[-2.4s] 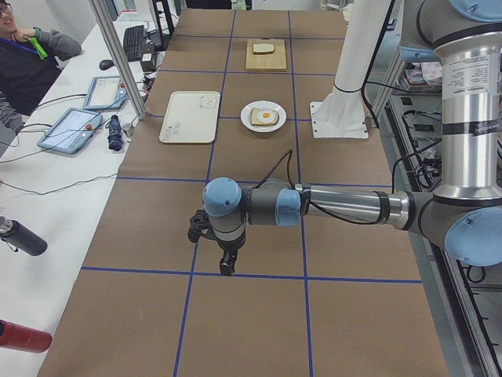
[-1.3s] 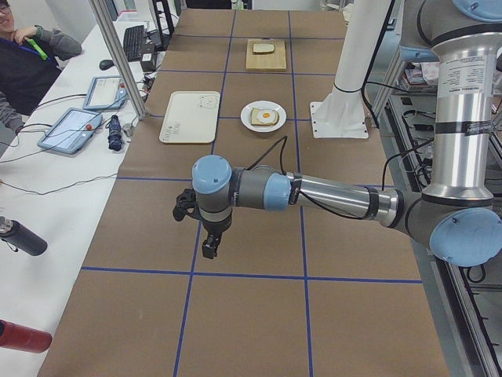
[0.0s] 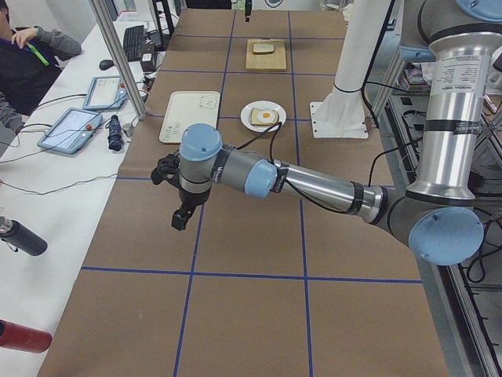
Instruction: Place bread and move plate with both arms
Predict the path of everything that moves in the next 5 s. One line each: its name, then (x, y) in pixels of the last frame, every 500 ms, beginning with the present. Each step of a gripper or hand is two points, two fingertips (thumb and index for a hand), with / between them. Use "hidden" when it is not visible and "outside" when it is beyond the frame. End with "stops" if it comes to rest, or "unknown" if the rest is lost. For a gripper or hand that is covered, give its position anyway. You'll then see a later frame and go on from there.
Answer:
plain bread slice: (264, 49) (264, 49) (264, 49) (264, 49) (264, 49) (264, 49) (264, 46) (264, 44) (258, 38) (251, 33) (244, 44)
human hand on the right: (13, 38)/(16, 47) (14, 41)/(15, 49) (14, 40)/(16, 48) (15, 36)/(18, 43) (17, 32)/(20, 37) (16, 31)/(19, 36) (17, 32)/(19, 39) stops
robot's right gripper: (248, 25)/(248, 20) (251, 40)/(251, 37) (257, 45)/(257, 43) (259, 48)/(259, 46) (259, 49)/(259, 47) (259, 49)/(259, 49) (260, 48)/(260, 48) (260, 39)/(260, 39) (257, 31)/(257, 31) (246, 26)/(246, 26) (240, 36)/(240, 36)

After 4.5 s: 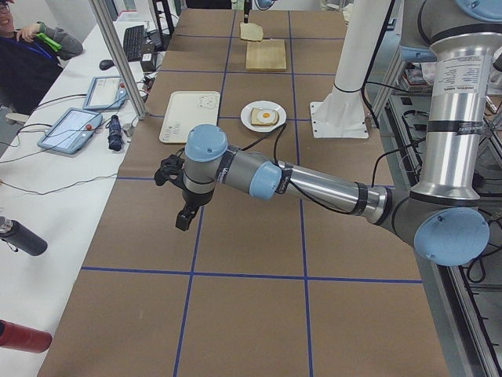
plain bread slice: (251, 32) (245, 43) (249, 74) (262, 98) (267, 109) (266, 110) stops
robot's left gripper: (185, 227)/(201, 204) (186, 230)/(201, 206) (187, 231)/(201, 207) (187, 233)/(201, 208) (187, 233)/(201, 208) (188, 233)/(201, 209) (188, 233)/(201, 209) (188, 230)/(201, 205) (180, 205)/(197, 184) (191, 181)/(206, 161) (218, 161)/(225, 140)
robot's right gripper: (247, 26)/(247, 26) (240, 35)/(240, 35) (244, 65)/(244, 65) (259, 88)/(259, 89) (264, 99)/(264, 99) (263, 105)/(263, 105) (261, 105)/(261, 105) (248, 90)/(248, 91) (226, 62)/(228, 60) (227, 43)/(226, 36) (243, 22)/(241, 15)

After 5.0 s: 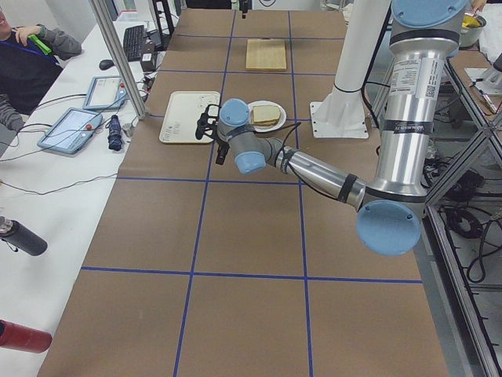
plain bread slice: (266, 114) (266, 114) (266, 114) (266, 114) (266, 114) (266, 113) (266, 112) (266, 111) (266, 110) (265, 108) (258, 105)
bread slice with fried egg: (264, 117) (264, 117) (264, 117) (264, 117) (264, 117) (264, 117) (264, 116) (265, 114) (265, 113) (264, 111) (258, 108)
robot's left gripper: (220, 160)/(226, 139) (243, 147)/(246, 127) (261, 146)/(262, 126) (267, 136)/(267, 121) (267, 135)/(267, 126) (267, 135)/(267, 127) (268, 131)/(267, 127) (268, 128)/(268, 126) (268, 126)/(268, 125) (268, 122)/(268, 121) (264, 116)/(264, 115)
robot's right gripper: (245, 22)/(242, 15) (257, 13)/(255, 6) (257, 8)/(255, 1) stops

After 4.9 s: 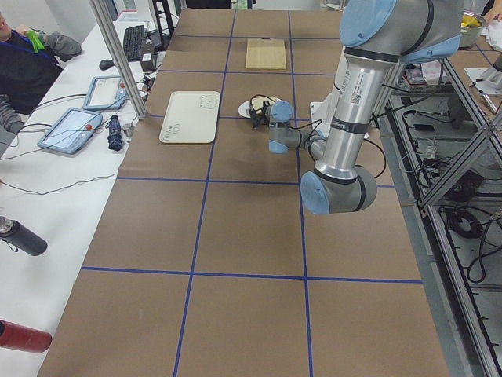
plain bread slice: (262, 105) (244, 103) (226, 101) (205, 105) (190, 112) stops
white round plate: (261, 108) (244, 106) (226, 104) (205, 108) (189, 115) stops
bread slice with fried egg: (262, 108) (244, 106) (226, 104) (205, 108) (189, 115) stops
human hand on the right: (16, 31)/(24, 35) (16, 31)/(23, 36) (15, 32)/(22, 37) (13, 32)/(22, 37) (12, 32)/(21, 38) (12, 33)/(20, 38) (12, 33)/(20, 38) (12, 35)/(18, 41) (13, 35)/(16, 43) (13, 35)/(19, 43) (13, 33)/(21, 40)
robot's left gripper: (265, 117)/(265, 116) (255, 111)/(255, 110) (241, 108)/(240, 107) (215, 115)/(215, 114) (200, 119)/(200, 118) (203, 120)/(202, 118) (216, 125)/(208, 111) (232, 136)/(229, 118) (229, 162)/(236, 148) (208, 196)/(223, 181) (196, 233)/(213, 214)

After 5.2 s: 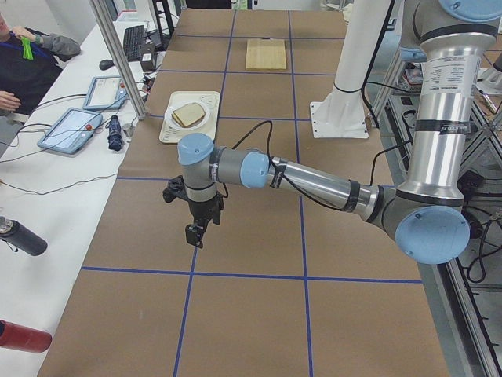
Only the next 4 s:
human hand on the right: (13, 32)/(21, 39) (26, 41)/(32, 48) (39, 49)/(44, 56) (50, 56)/(54, 63) (58, 62)/(62, 68) (61, 61)/(64, 67) stops
human hand on the left: (13, 94)/(20, 101) (16, 80)/(23, 83) (19, 67)/(26, 65) (20, 66)/(28, 64) (20, 78)/(28, 79) (10, 67)/(17, 70) (2, 57)/(9, 61) outside outside
robot's left gripper: (199, 244)/(215, 223) (218, 272)/(232, 247) (235, 275)/(245, 248) (236, 274)/(246, 247) (238, 275)/(248, 248) (239, 276)/(249, 249) (239, 276)/(250, 249) (241, 278)/(251, 251) (242, 280)/(252, 252)

